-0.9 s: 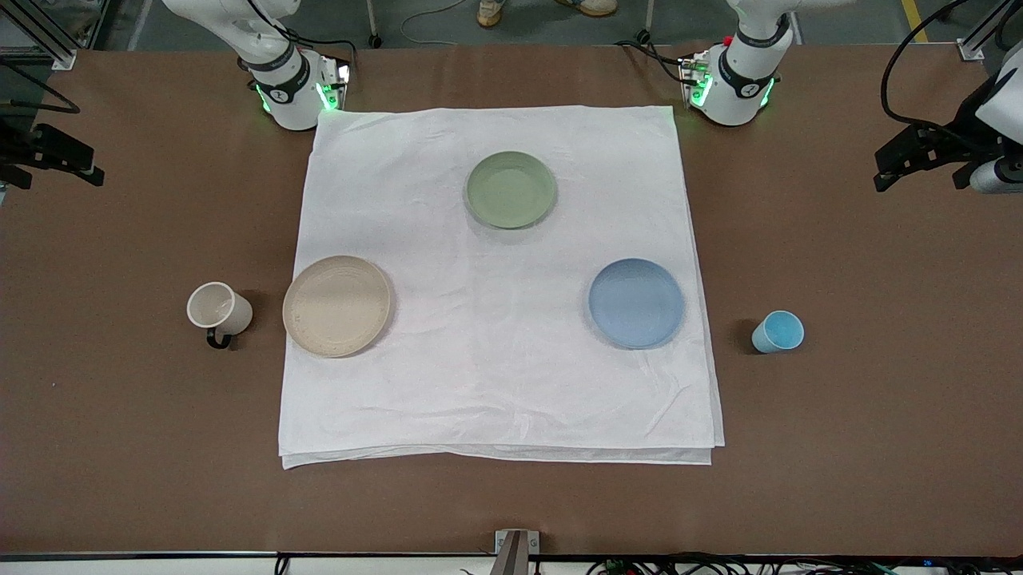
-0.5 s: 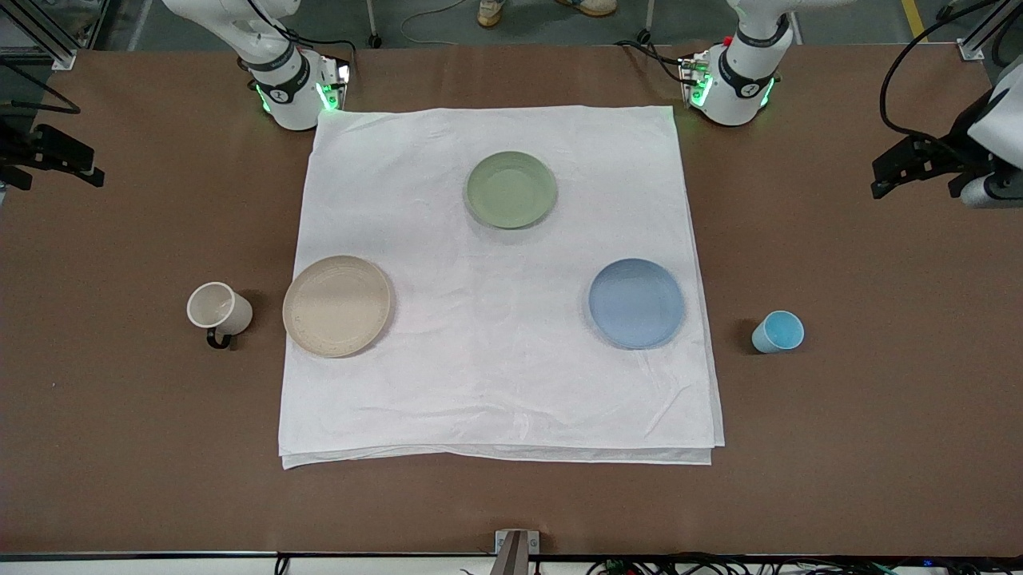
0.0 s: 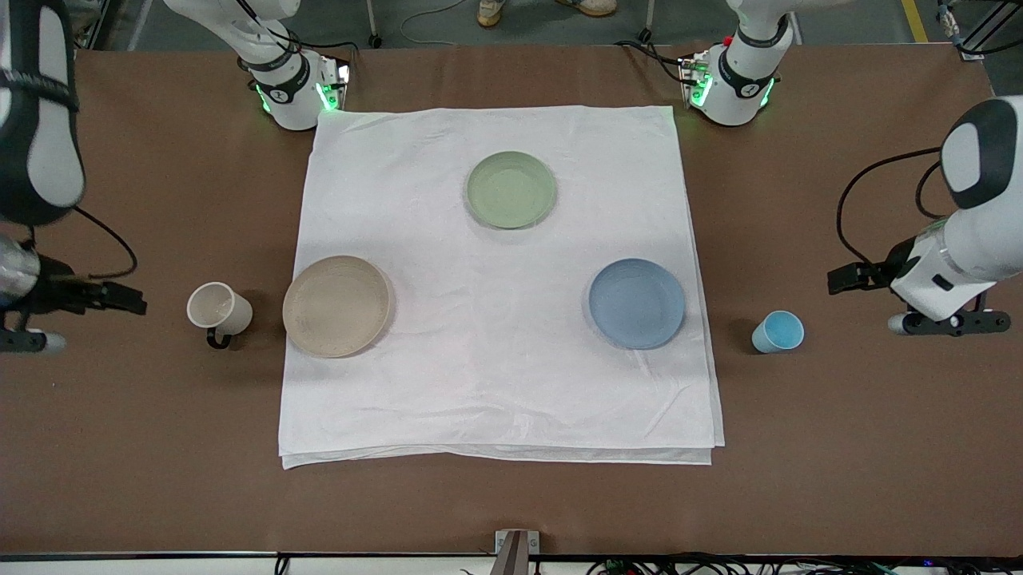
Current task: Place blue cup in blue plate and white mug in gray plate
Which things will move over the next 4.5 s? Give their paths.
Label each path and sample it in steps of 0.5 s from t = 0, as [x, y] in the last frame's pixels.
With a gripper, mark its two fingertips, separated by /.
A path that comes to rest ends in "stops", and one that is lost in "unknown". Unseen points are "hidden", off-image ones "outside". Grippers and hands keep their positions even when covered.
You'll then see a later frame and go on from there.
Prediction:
white mug with black handle: [221, 311] [221, 311] [222, 308] [254, 299] [324, 287] [340, 290] stops
blue cup: [777, 332] [777, 332] [780, 337] [776, 326] [730, 301] [669, 303] [645, 305] stops
robot's left gripper: [833, 287]/[889, 286] [794, 320]/[837, 318] [781, 336]/[800, 335] [805, 334]/[806, 334] [742, 298]/[744, 298] [675, 302]/[677, 301] [653, 305]/[663, 302] [715, 305]/[764, 292] [841, 260]/[909, 250] [874, 176]/[946, 173]
robot's right gripper: [82, 300]/[138, 300] [186, 350]/[226, 353] [210, 333]/[225, 334] [226, 325]/[234, 327] [322, 312]/[330, 313] [315, 311]/[334, 316] [202, 296]/[251, 301] [84, 279]/[142, 279] [39, 259]/[99, 261] [42, 220]/[105, 220]

